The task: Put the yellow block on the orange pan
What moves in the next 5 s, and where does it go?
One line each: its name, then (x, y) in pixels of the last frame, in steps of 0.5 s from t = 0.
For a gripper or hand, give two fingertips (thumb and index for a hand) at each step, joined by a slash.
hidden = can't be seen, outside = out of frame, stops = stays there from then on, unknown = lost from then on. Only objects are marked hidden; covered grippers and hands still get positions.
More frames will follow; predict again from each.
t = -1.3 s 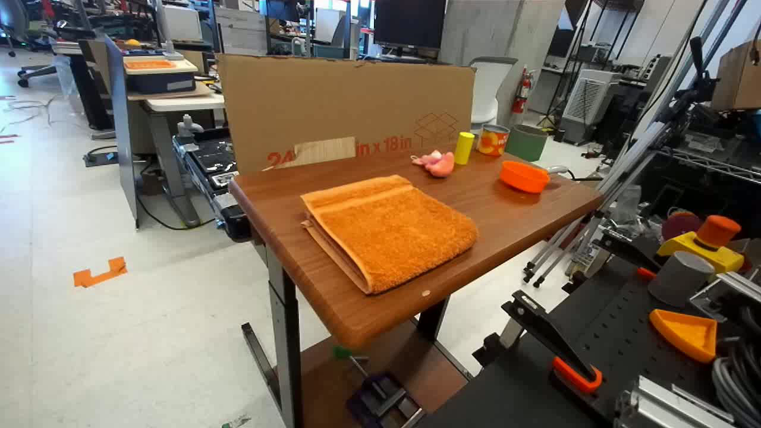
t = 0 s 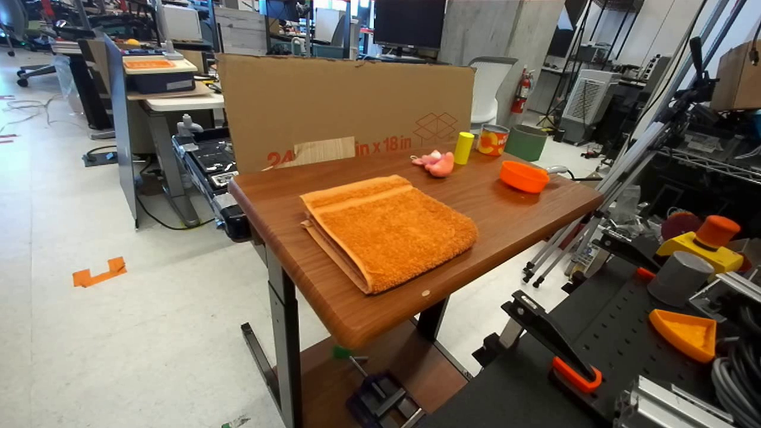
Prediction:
yellow cylindrical block: (464, 149) (464, 149) (464, 149) (464, 149) (464, 149) (464, 149) (464, 148) (472, 148) (519, 145) (549, 138) (550, 143)
human hand: outside (724, 116)/(705, 120) (691, 148)/(672, 156) (682, 172)/(664, 184) (690, 174)/(673, 188) (696, 175)/(679, 189) (708, 167)/(690, 182) outside outside (750, 156)/(748, 169) outside
gripper: outside (638, 46)/(605, 37) (542, 61)/(502, 50) (513, 94)/(474, 88) (495, 130)/(456, 128) (487, 146)/(447, 145) (475, 150)/(453, 151) (477, 150)/(459, 151) (531, 149)/(513, 151) (570, 141)/(553, 143) (552, 135)/(534, 136)

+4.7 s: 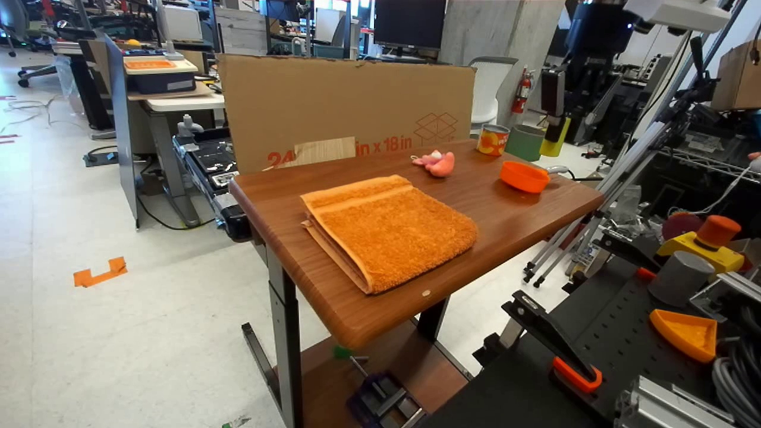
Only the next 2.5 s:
yellow cylindrical block: (555, 136) (547, 147) (539, 158) (531, 165) stops
gripper: (567, 139)/(551, 141) (547, 139)/(530, 140) (547, 159)/(530, 160) (540, 168)/(523, 170) (552, 165)/(526, 173) (593, 144)/(556, 160)

